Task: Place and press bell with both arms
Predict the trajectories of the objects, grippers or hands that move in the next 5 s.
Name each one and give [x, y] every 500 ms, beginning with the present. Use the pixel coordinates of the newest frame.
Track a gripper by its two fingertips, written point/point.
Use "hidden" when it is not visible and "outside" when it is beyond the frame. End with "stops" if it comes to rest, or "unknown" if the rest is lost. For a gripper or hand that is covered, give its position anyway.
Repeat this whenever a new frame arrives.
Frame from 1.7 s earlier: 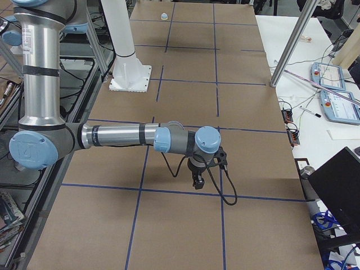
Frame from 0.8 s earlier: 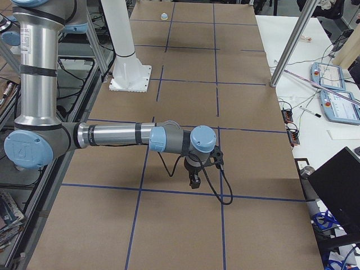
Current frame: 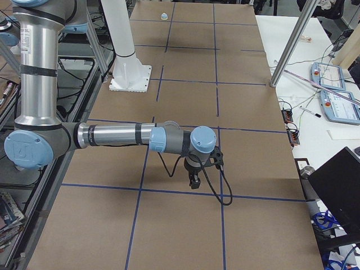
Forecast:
small blue and white bell: [164, 16] [164, 16] [164, 16] [164, 16] [164, 16] [164, 16] [164, 16] [164, 16] [164, 17] [164, 17] [173, 23]
robot's left gripper: outside/[192, 3] [194, 1]/[192, 6] [189, 10]/[186, 15] [176, 14]/[174, 19] [170, 12]/[167, 17] [166, 14]/[163, 19] [166, 15]/[163, 20] [166, 15]/[163, 20] [166, 16]/[163, 21] [165, 16]/[163, 21] [167, 20]/[164, 22]

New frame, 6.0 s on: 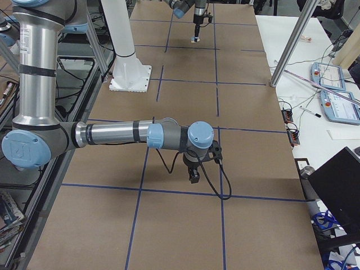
small blue and white bell: [195, 39] [196, 51] [198, 63] [199, 75] [199, 77] [200, 79] stops
robot's left gripper: [194, 39]/[194, 41] [199, 53]/[199, 57] [202, 68]/[203, 74] [200, 75]/[201, 81] [200, 75]/[201, 82] [201, 77]/[202, 83] [201, 78]/[202, 84] [204, 73]/[205, 82] [209, 64]/[210, 71] [208, 39]/[208, 45] [206, 20]/[204, 25]
robot's right gripper: [187, 160]/[191, 179] [187, 159]/[192, 178] [187, 159]/[192, 178] [187, 158]/[191, 177] [187, 158]/[191, 177] [187, 158]/[191, 177] [187, 158]/[191, 177] [187, 158]/[191, 177] [190, 152]/[194, 171] [198, 120]/[201, 137] [204, 82]/[203, 96]

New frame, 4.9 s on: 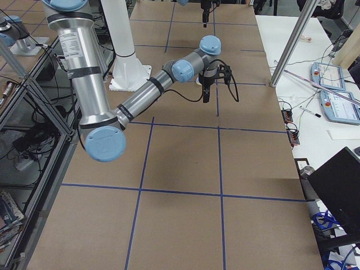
robot's left gripper: [206, 23]/[205, 28] [203, 13]/[201, 18] [199, 10]/[197, 16] [197, 8]/[195, 14] [196, 8]/[195, 13] [196, 8]/[194, 13] [196, 7]/[194, 13] [194, 6]/[192, 11] outside/[191, 5] outside outside
robot's right gripper: [204, 88]/[205, 102] [200, 75]/[198, 81] [199, 74]/[199, 74] [203, 74]/[203, 74] [201, 78]/[201, 78] [200, 77]/[200, 77] [204, 75]/[204, 75] [210, 89]/[210, 89] [214, 125]/[214, 125] [209, 164]/[209, 164] [202, 171]/[204, 180]

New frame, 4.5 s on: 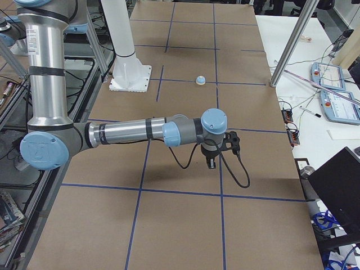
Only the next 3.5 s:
robot's right gripper: [209, 162]/[209, 162] [203, 171]/[204, 180] [201, 165]/[205, 184] [194, 162]/[199, 180] stops

